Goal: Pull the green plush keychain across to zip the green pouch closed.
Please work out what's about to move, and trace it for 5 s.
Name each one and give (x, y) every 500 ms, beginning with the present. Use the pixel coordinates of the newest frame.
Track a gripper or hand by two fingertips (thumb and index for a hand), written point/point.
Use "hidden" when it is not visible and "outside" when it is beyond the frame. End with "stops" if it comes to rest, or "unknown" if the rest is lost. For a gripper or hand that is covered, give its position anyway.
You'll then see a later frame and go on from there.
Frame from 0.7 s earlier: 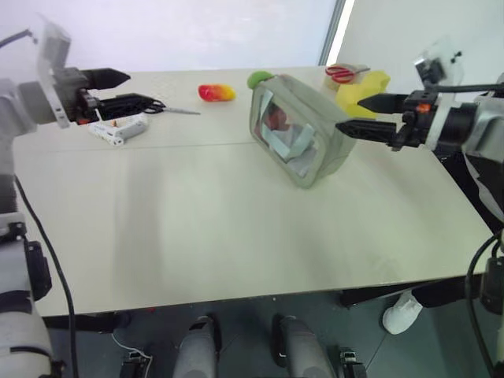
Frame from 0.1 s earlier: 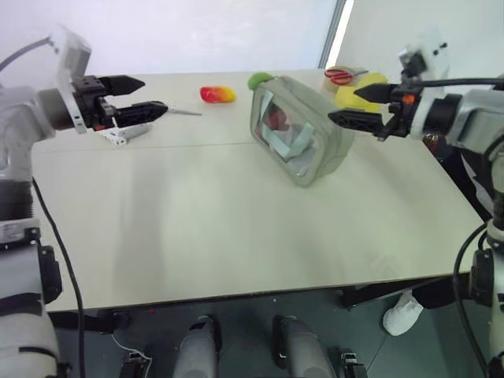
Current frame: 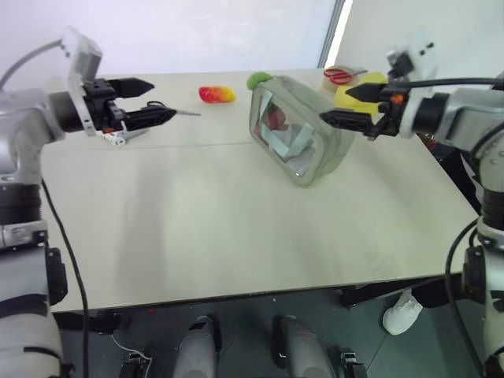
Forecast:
green pouch with clear window: (302, 131) (299, 131) (297, 131) (273, 136) (236, 145) (205, 154) (207, 158) (208, 161) stops
green plush keychain: (260, 81) (256, 83) (253, 85) (223, 95) (179, 114) (142, 129) (141, 139) (140, 145) (140, 146) (149, 141) (170, 130)
left gripper: (155, 86)/(177, 112) (172, 95)/(193, 121) (188, 104)/(209, 130) (172, 110)/(195, 135) (145, 116)/(171, 138) (124, 118)/(152, 139) (124, 119)/(152, 140) (116, 121)/(143, 143) (112, 131)/(137, 153) (136, 138)/(155, 157) (164, 130)/(175, 143)
right gripper: (345, 92)/(319, 116) (321, 100)/(304, 116) (297, 109)/(289, 116) (270, 116)/(265, 122) (239, 126)/(236, 133) (212, 135)/(210, 142) (222, 130)/(221, 156) (237, 129)/(234, 163) (250, 138)/(246, 160) (251, 146)/(247, 156) (251, 146)/(247, 155)
human hand: outside outside (450, 143)/(444, 146) (447, 141)/(441, 144) (444, 138)/(439, 141) (442, 135)/(436, 139) (444, 137)/(438, 141) stops

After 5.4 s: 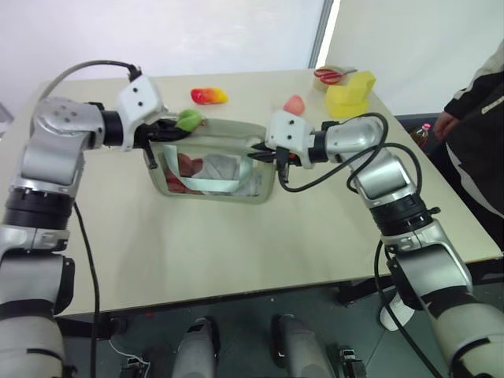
green plush keychain: (187, 121) (178, 120) (180, 120) (180, 117) (180, 121) (177, 122) (174, 125) (171, 126) (171, 126) (184, 125) (237, 115)
left gripper: (186, 124)/(191, 132) (176, 102)/(189, 143) (144, 146)/(161, 174) (159, 145)/(166, 154) (159, 150)/(166, 158) (157, 150)/(164, 158) (157, 152)/(163, 160) stops
right gripper: (250, 146)/(247, 155) (250, 146)/(247, 155) (253, 144)/(249, 153) (253, 144)/(250, 155) (249, 130)/(244, 151) (210, 85)/(187, 103) (199, 112)/(183, 123) (187, 113)/(177, 120) (181, 109)/(161, 121) (190, 110)/(167, 126) (244, 102)/(228, 112)
human hand: (444, 138)/(439, 141) (442, 137)/(436, 141) (451, 146)/(446, 150) (448, 143)/(441, 146) (446, 139)/(440, 143) (446, 139)/(441, 143) (448, 139)/(441, 143) (449, 140)/(443, 143) (454, 142)/(448, 145) (462, 143)/(457, 145) outside

